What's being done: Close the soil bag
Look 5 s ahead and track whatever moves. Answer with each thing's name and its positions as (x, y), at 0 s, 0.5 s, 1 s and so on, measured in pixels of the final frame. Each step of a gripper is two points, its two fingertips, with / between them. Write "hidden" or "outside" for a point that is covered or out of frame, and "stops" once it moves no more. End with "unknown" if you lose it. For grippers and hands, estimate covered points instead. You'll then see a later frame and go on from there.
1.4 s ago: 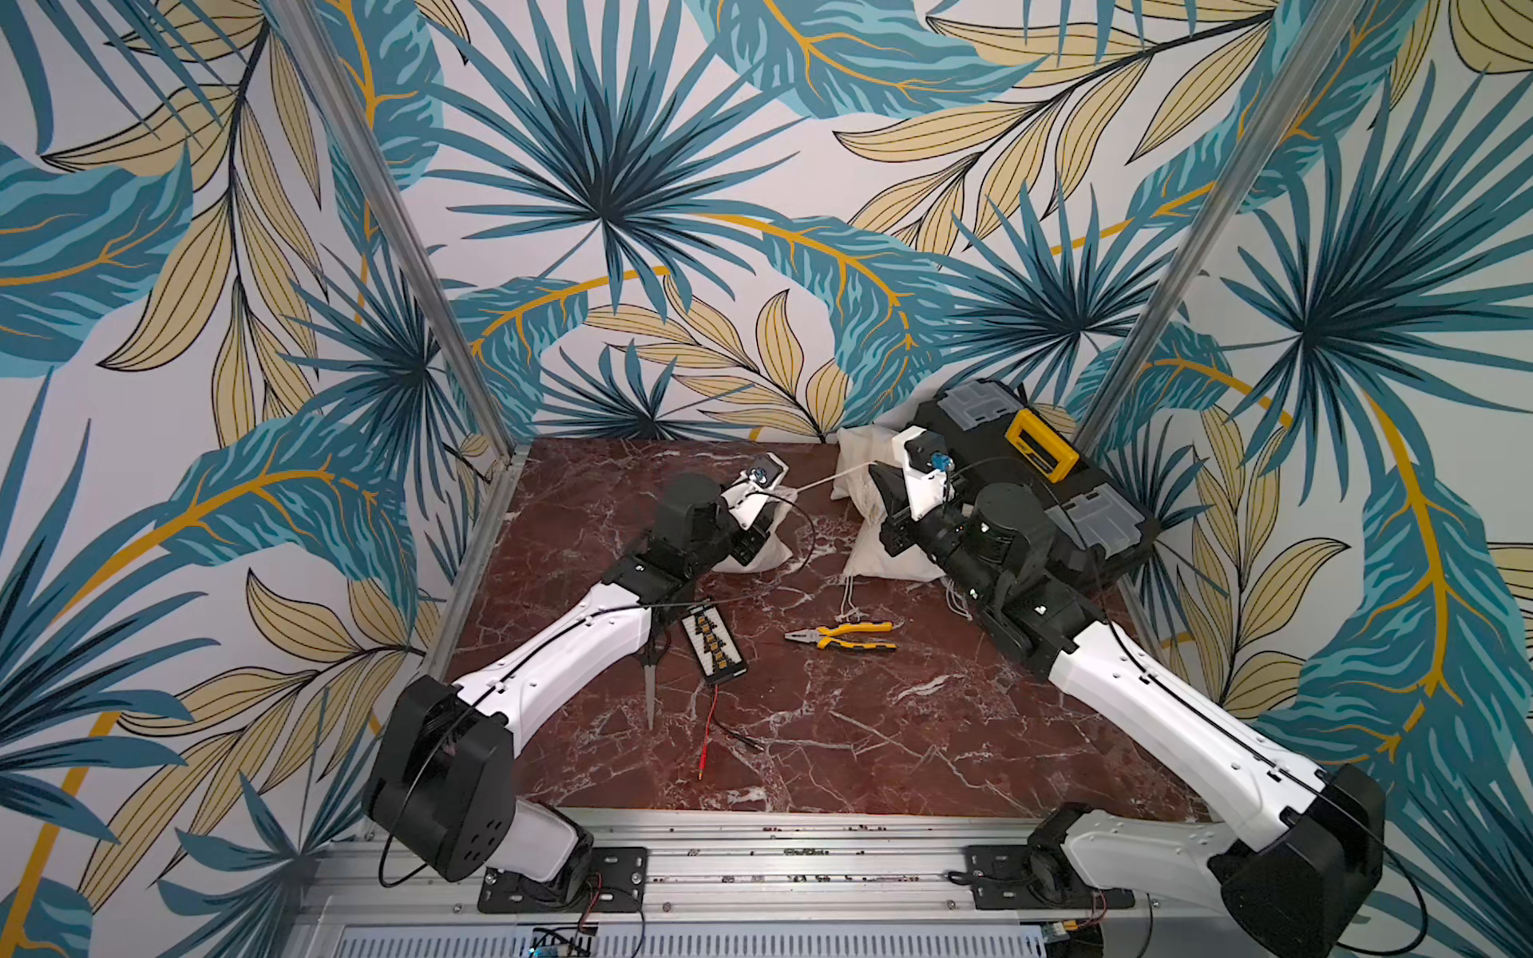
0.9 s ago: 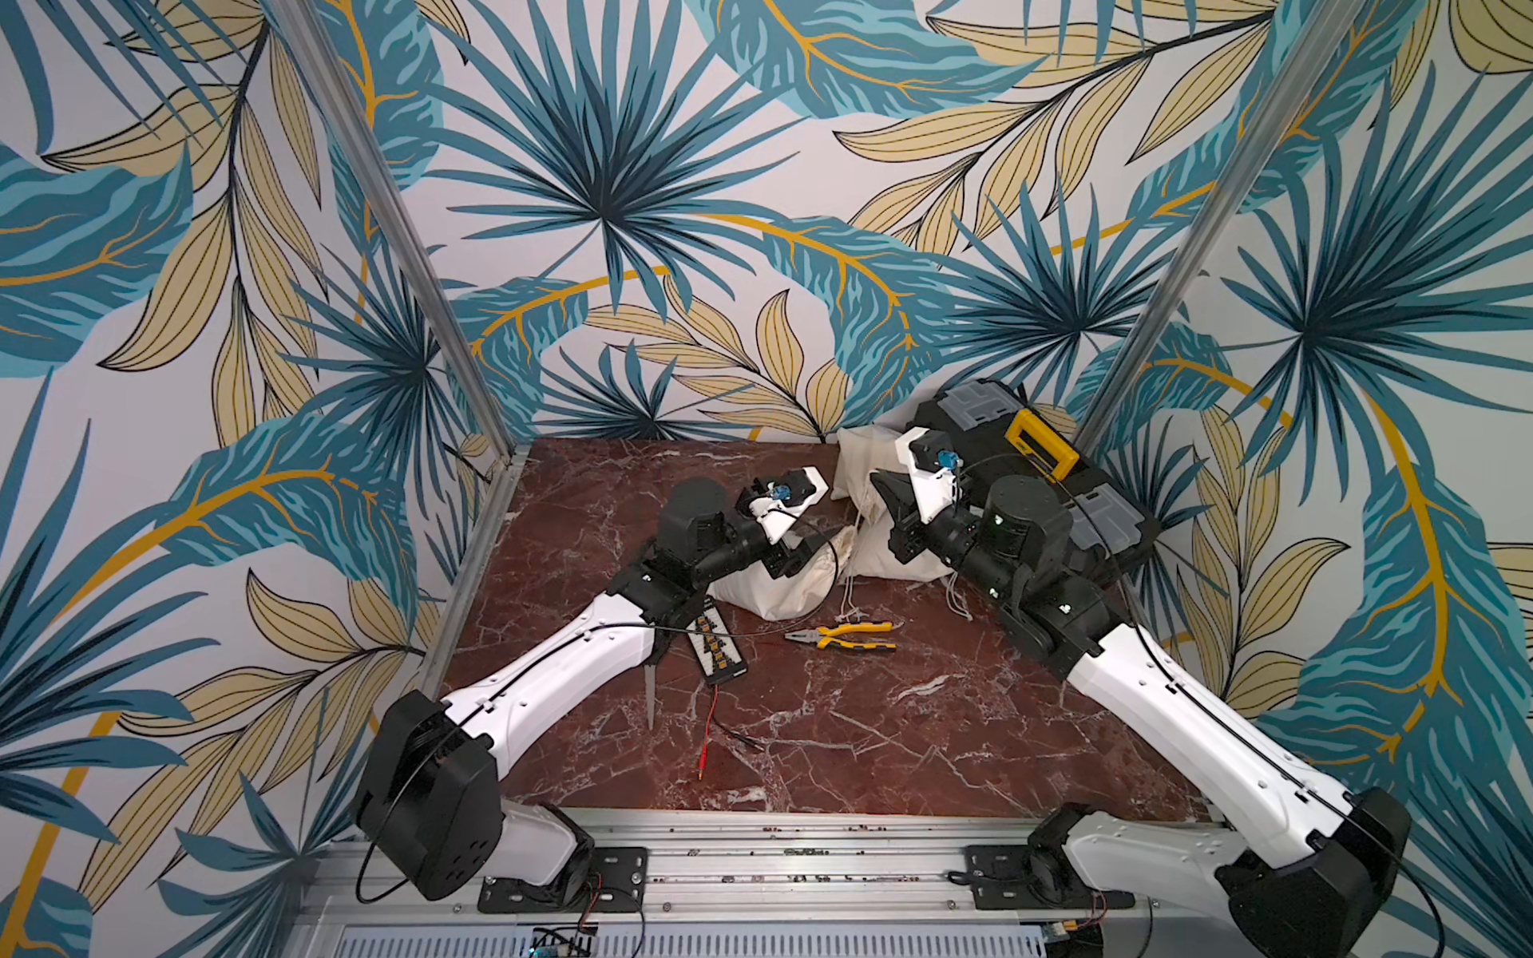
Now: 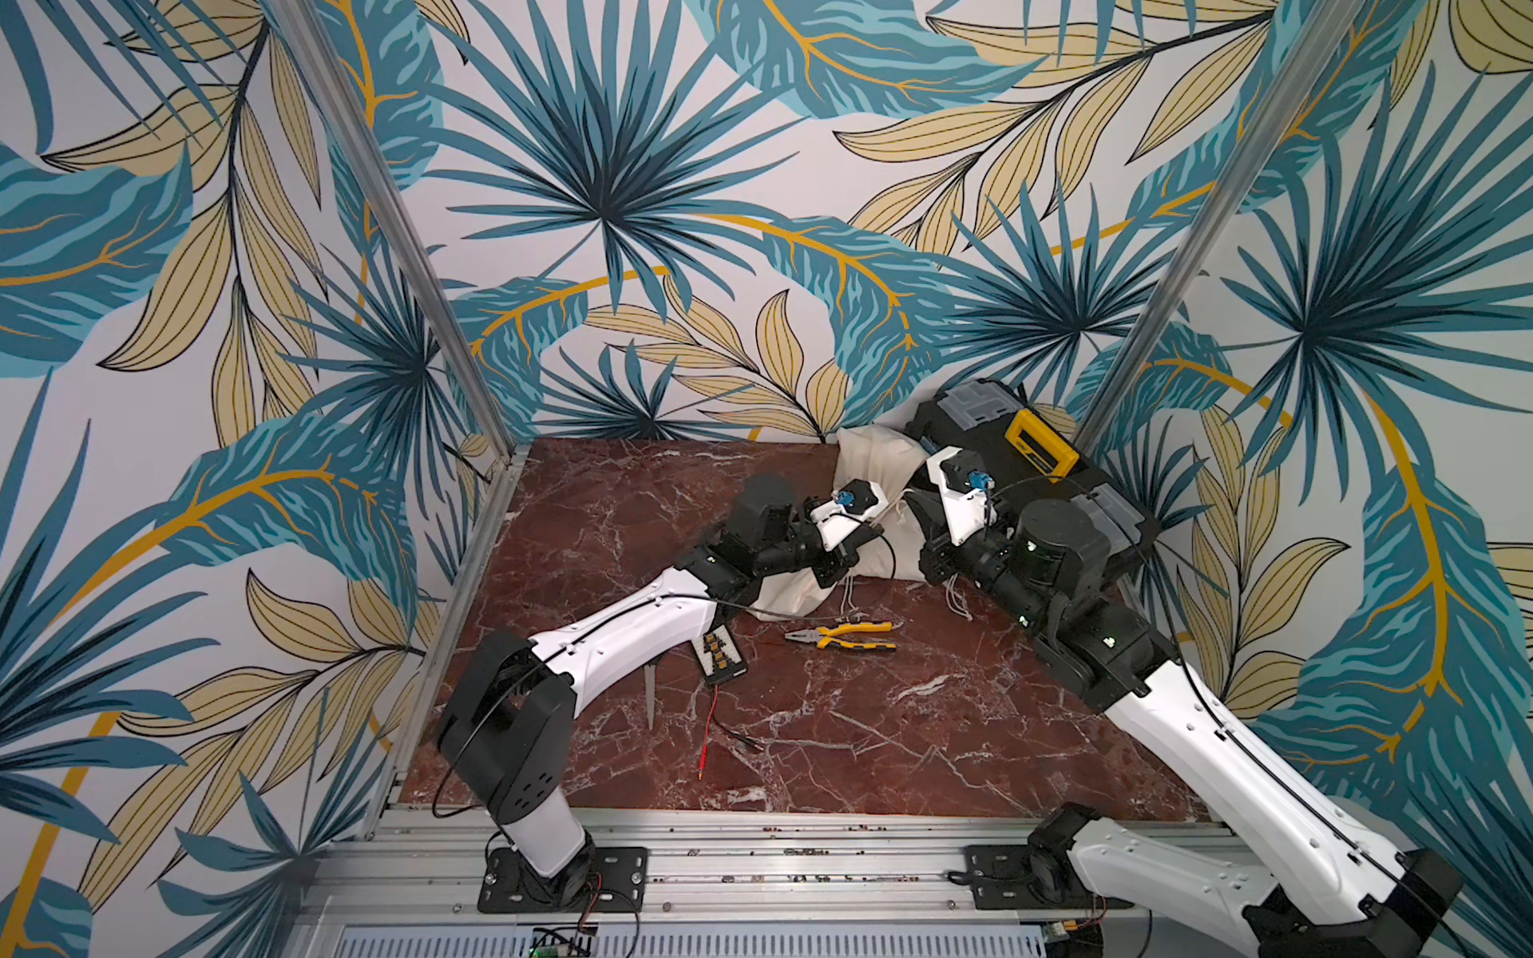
cream cloth drawstring soil bag: (793, 575) (788, 575) (768, 558) (749, 542) (739, 558) (738, 565) (740, 567) (752, 570) (763, 573) (756, 574) (750, 575)
robot's left gripper: (880, 532)/(880, 532) (863, 531)/(866, 535) (776, 540)/(782, 543) (715, 514)/(721, 518) (774, 556)/(798, 596) (881, 559)/(889, 584) (863, 563)/(864, 564) (858, 554)/(861, 559) (795, 563)/(795, 564) (737, 541)/(744, 548) (842, 573)/(856, 608)
robot's right gripper: (908, 494)/(909, 493) (967, 537)/(969, 536) (989, 548)/(991, 547) (932, 548)/(933, 548) (933, 525)/(934, 525) (934, 530)/(936, 529) (968, 556)/(969, 556) (980, 564)/(981, 563) (1013, 557)/(1015, 557) (963, 557)/(964, 556) (966, 538)/(968, 538)

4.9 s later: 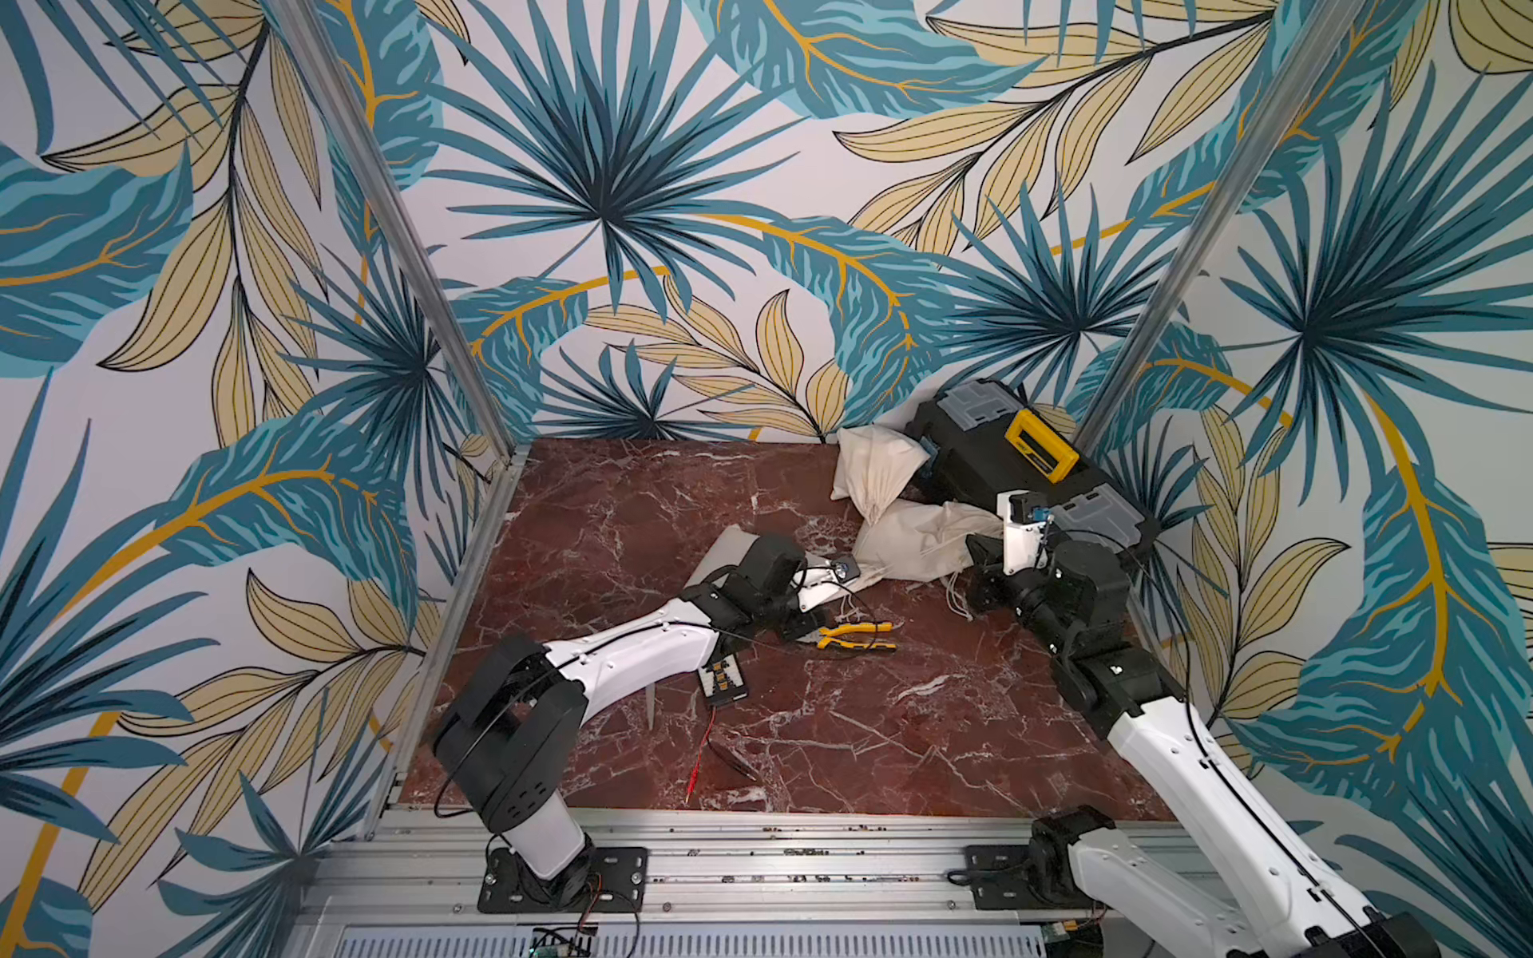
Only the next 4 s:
robot's left gripper: (811, 578)/(827, 609) (894, 557)/(903, 586) (889, 571)/(890, 573) (879, 573)/(880, 575) (854, 563)/(857, 568) (829, 536)/(832, 541) (781, 570)/(803, 594) (640, 537)/(703, 549) (554, 603)/(616, 595)
robot's right gripper: (969, 537)/(970, 537) (969, 537)/(970, 537) (977, 543)/(978, 542) (996, 573)/(997, 573) (984, 580)/(986, 580) (955, 574)/(957, 574) (973, 578)/(1008, 582) (1019, 593)/(1085, 612) (1012, 583)/(1077, 598)

